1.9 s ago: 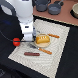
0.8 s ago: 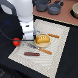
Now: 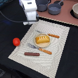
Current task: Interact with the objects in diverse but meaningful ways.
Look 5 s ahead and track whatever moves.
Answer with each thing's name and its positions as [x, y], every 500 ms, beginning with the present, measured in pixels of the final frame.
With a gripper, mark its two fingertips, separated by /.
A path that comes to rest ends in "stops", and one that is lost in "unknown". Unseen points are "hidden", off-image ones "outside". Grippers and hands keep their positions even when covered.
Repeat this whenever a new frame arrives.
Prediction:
white and blue toy fish: [29, 22] [28, 20] [27, 19] [28, 22] [28, 23] [28, 23] [28, 23] [28, 23] hidden [28, 23] [28, 23]
gripper: [30, 22]/[29, 20] [28, 19]/[27, 17] [27, 20]/[26, 18] [28, 22]/[27, 20] [30, 20]/[28, 15] [30, 14]/[29, 9] [30, 17]/[29, 11] [28, 24]/[28, 17] [27, 32]/[28, 24] [26, 41]/[29, 31] [27, 48]/[30, 38]

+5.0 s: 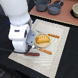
brown sausage: [32, 54] [32, 54] [32, 54] [32, 54] [32, 54] [32, 54] [32, 52] [31, 45] [28, 35] [27, 27] [27, 22]
gripper: [27, 48]/[30, 38] [28, 55]/[31, 45] [28, 58]/[31, 47] [27, 58]/[30, 48] [28, 57]/[30, 50] [28, 54]/[29, 52] [28, 53]/[29, 51] [26, 45]/[27, 43] [23, 34]/[24, 32] [21, 25]/[22, 24] [21, 19]/[22, 17]

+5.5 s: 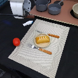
brown sausage: [27, 16] [28, 17] [28, 17] [30, 17] [32, 17] [35, 16] [37, 18] [39, 21] [40, 25] [40, 26] [40, 26]
gripper: [22, 16]/[23, 14] [21, 17]/[22, 15] [22, 18]/[23, 16] [28, 17]/[28, 15] [31, 16]/[31, 15] [33, 16]/[32, 15] [35, 18]/[34, 17] [37, 22]/[37, 21] [38, 25]/[38, 22] [39, 21]/[38, 16] [33, 20]/[33, 13]

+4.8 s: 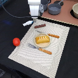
red tomato: [16, 42] [16, 42] [16, 42] [16, 42] [16, 42] [16, 42] [16, 42] [17, 42] [17, 42] [21, 38] [28, 31]
gripper: [35, 19]/[35, 13] [30, 22]/[31, 15] [23, 26]/[28, 19] [16, 30]/[25, 24] [11, 35]/[23, 30] [13, 39]/[24, 34] [13, 43]/[23, 39] [12, 45]/[22, 41] [15, 44]/[21, 42] [18, 41]/[24, 38] [26, 33]/[32, 29]

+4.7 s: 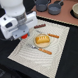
red tomato: [24, 35] [31, 28] [36, 22] [40, 18] [45, 13] [49, 10] [52, 7] [54, 4] [55, 4] [57, 5] [57, 7]
gripper: [21, 38]/[27, 34] [29, 31]/[35, 27] [34, 25]/[38, 21] [38, 20]/[42, 16] [43, 15]/[47, 12] [48, 11]/[51, 8] [51, 9]/[54, 6] [53, 6]/[56, 3] [55, 6]/[57, 2] [57, 7]/[59, 3] [59, 5]/outside

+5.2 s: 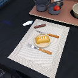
red tomato: [57, 8] [57, 8] [56, 8] [56, 9] [55, 9] [55, 9] [55, 9] stops
gripper: [60, 3]/outside [59, 0]/outside [56, 2]/outside [53, 8]/[58, 2] [48, 15]/[53, 9] [46, 16]/[48, 10] [46, 19]/[45, 12] [47, 22]/[45, 15] [45, 26]/[44, 19] [44, 28]/[42, 21] [44, 27]/[42, 23]

